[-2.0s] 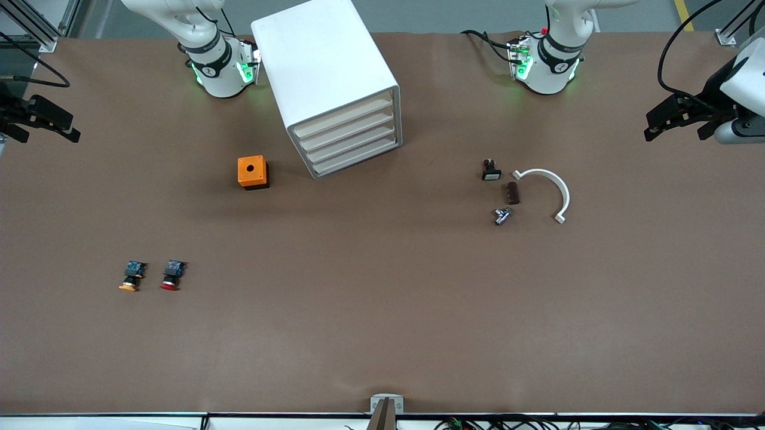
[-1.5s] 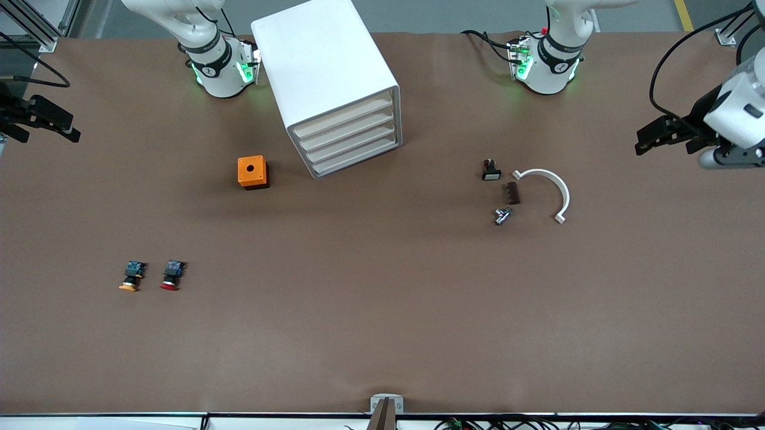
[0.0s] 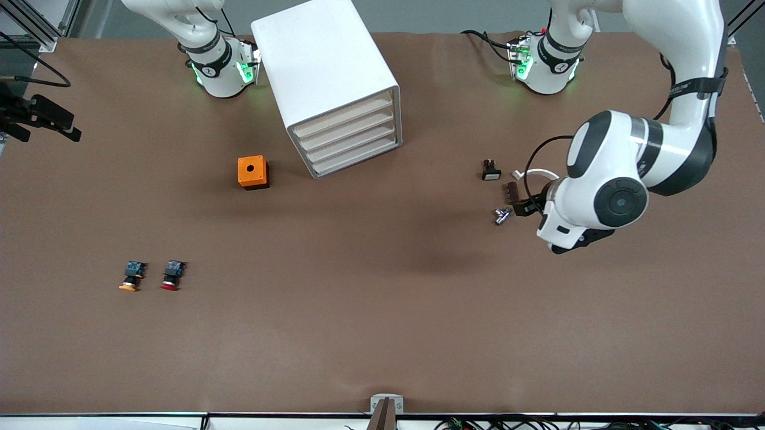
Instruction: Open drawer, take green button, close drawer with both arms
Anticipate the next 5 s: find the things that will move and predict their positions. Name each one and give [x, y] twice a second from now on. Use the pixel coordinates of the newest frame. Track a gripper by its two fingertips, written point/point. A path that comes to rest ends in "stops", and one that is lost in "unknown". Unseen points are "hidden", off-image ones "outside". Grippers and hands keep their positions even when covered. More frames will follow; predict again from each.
robot's left gripper: [521, 204]/[557, 189] [496, 207]/[529, 189] [456, 203]/[484, 181] [421, 197]/[439, 168] [399, 190]/[406, 160] [386, 180]/[387, 155] [377, 163]/[378, 145] [379, 145]/[380, 131] [378, 139]/[379, 126] [376, 134]/[377, 126] [375, 131]/[376, 126]
robot's right gripper: [31, 138]/[78, 137] [30, 138]/[78, 137] [26, 137]/[74, 137] [28, 140]/[76, 140] [56, 178]/[100, 175] [50, 183]/[93, 181] [52, 192]/[94, 190] [74, 185]/[112, 195] [90, 183]/[128, 196] [121, 182]/[157, 199] [186, 181]/[218, 205]

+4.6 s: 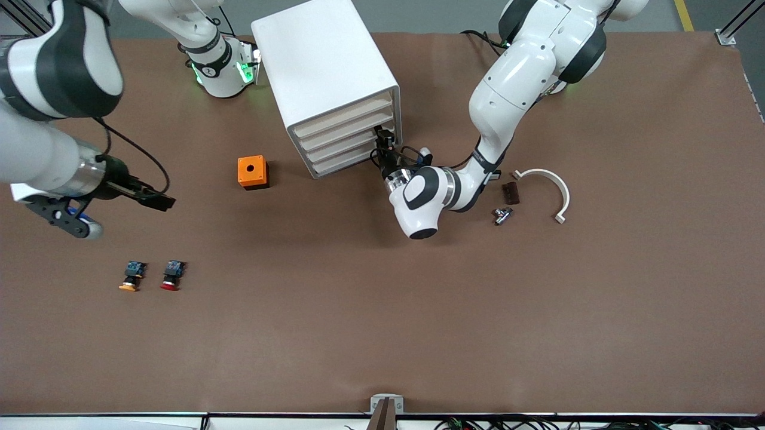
white drawer: [342, 133] [342, 133] [347, 140] [357, 157] [362, 166] stops
green push button: hidden hidden hidden [369, 166] [372, 173] [372, 178] [372, 178] [374, 181] [356, 196] [305, 225] [251, 248]
robot's left gripper: [375, 132]/[376, 126] [375, 130]/[376, 127] [382, 143]/[382, 139] [398, 173]/[398, 169] [401, 183]/[401, 178] [403, 192]/[404, 176] [407, 210]/[416, 184] [414, 229]/[433, 200] [426, 251]/[448, 227] [409, 262]/[438, 246] [401, 257]/[429, 240]
robot's right gripper: [134, 183]/[169, 202] [199, 182]/[230, 206] [249, 188]/[276, 213] [302, 181]/[326, 207] [345, 171]/[367, 194] [356, 164]/[377, 187] [361, 167]/[378, 188] [371, 172]/[380, 182] [363, 184]/[373, 195] [302, 214]/[316, 221] [236, 245]/[252, 248]

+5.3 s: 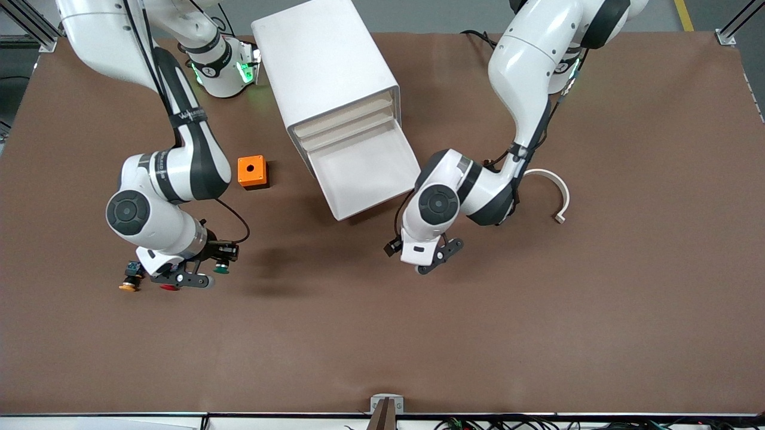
white drawer: [363, 168] [363, 168] [362, 166] [351, 148] [347, 140] [342, 133] stops
green push button: [222, 260] [214, 263] [214, 269] stops
robot's left gripper: [394, 248]/[420, 230] [381, 231]/[408, 215] [364, 214]/[392, 200] [348, 194]/[377, 183] [341, 183]/[370, 172] [337, 173]/[364, 161] [334, 166]/[360, 152] [333, 164]/[358, 149] [339, 186]/[365, 169] [366, 204]/[397, 187] [422, 214]/[455, 196]
robot's right gripper: [217, 256]/[233, 257] [208, 259]/[222, 260] [208, 265]/[222, 267] [201, 265]/[215, 267] [202, 267]/[216, 269] [195, 269]/[221, 273] [183, 261]/[215, 265] [144, 216]/[180, 221] [101, 185]/[142, 189] [57, 170]/[105, 176] [30, 160]/[82, 160]

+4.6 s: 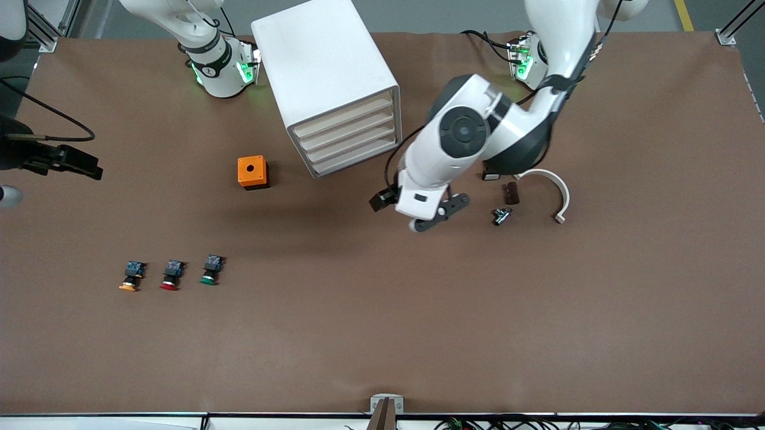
robot's left gripper: [380, 205]/[412, 187] [437, 211]/[471, 193] [506, 179]/[544, 162] [584, 143]/[622, 133] [628, 131]/[666, 126] [625, 159]/[668, 156] [637, 171]/[682, 168] [641, 171]/[687, 170] [658, 171]/[708, 171] [650, 162]/[699, 161] [648, 161]/[697, 161]
robot's right gripper: [49, 170]/[99, 174] [32, 156]/[83, 158] [40, 153]/[90, 157] [21, 146]/[70, 149] [24, 133]/[72, 135] [18, 131]/[67, 132] stops

